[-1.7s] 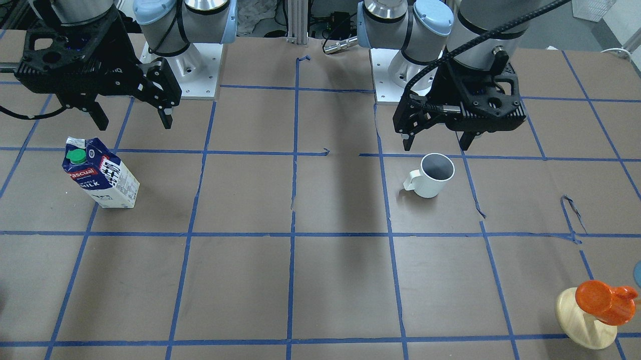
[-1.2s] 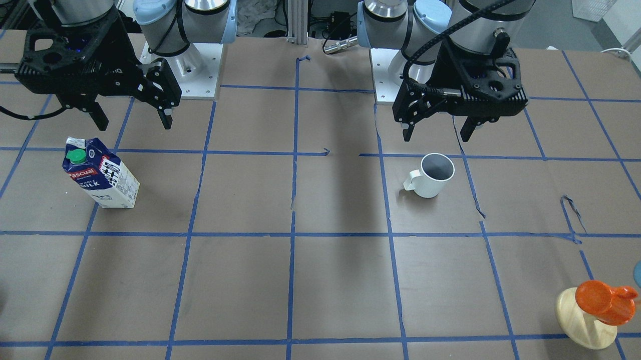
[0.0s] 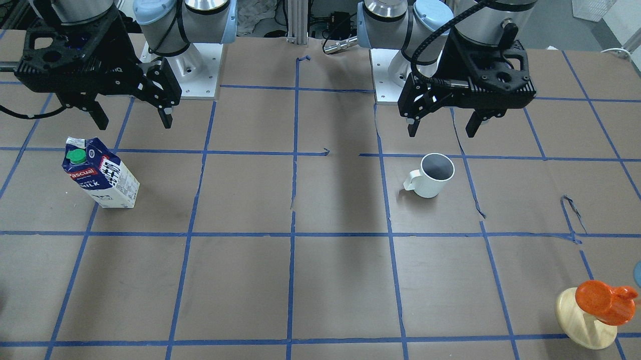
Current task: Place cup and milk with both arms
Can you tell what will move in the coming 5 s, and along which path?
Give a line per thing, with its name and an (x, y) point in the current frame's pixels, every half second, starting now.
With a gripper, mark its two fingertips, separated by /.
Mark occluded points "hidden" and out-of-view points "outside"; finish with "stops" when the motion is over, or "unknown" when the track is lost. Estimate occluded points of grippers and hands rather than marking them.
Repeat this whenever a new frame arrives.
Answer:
white mug: (432, 176) (432, 176) (432, 176) (432, 176) (432, 176) (432, 176) (427, 178) (418, 181) (403, 190) (363, 224) (322, 258)
robot's left gripper: (464, 137)/(412, 137) (466, 137)/(413, 136) (489, 148)/(440, 145) (487, 156)/(449, 155) (466, 164)/(432, 163) (460, 162)/(427, 162) (454, 164)/(432, 165) (446, 170)/(444, 170) (416, 176)/(414, 176) (353, 184)/(351, 185) (336, 241)/(334, 242)

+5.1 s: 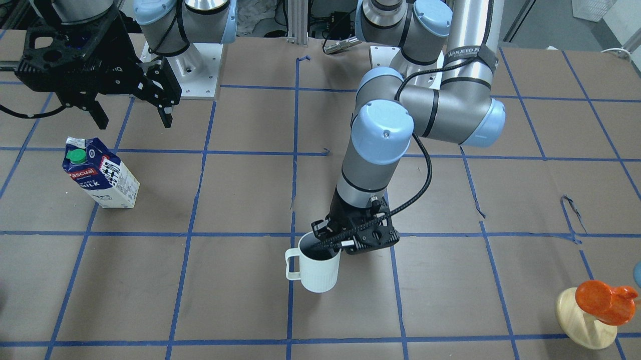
white mug: (316, 263) (308, 269) (300, 274) (293, 279) (301, 281) stops
blue and white milk carton: (101, 174) (101, 174) (101, 174) (101, 174) (101, 174) (101, 174) (102, 175) (103, 176) (96, 185) (80, 205) (76, 226)
robot's left gripper: (334, 249)/(332, 249) (326, 269)/(324, 270) (317, 266)/(316, 267) (309, 263)/(306, 264) (321, 260)/(296, 264) (373, 251)/(330, 256) (464, 214)/(416, 214) (514, 169)/(462, 167) (506, 158)/(456, 156) (507, 169)/(458, 167) (499, 174)/(452, 173)
robot's right gripper: (167, 124)/(108, 125) (167, 124)/(108, 125) (167, 125)/(108, 125) (169, 127)/(111, 128) (155, 140)/(100, 139) (93, 147)/(42, 147) (104, 153)/(60, 159) (106, 158)/(70, 162) (95, 159)/(72, 161) (70, 171)/(48, 172) (60, 210)/(36, 213)

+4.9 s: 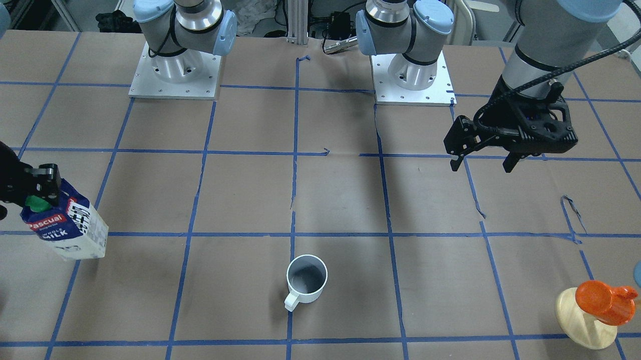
blue and white milk carton: (66, 222) (145, 252) (199, 270) (231, 277) (247, 281) stops
robot's right gripper: (56, 203)/(32, 206) (130, 242)/(107, 244) (206, 252)/(185, 252) (238, 257)/(218, 257) (247, 260)/(227, 260) (254, 255)/(207, 255) (198, 201)/(142, 198) (173, 150)/(118, 148) (174, 144)/(119, 142) stops

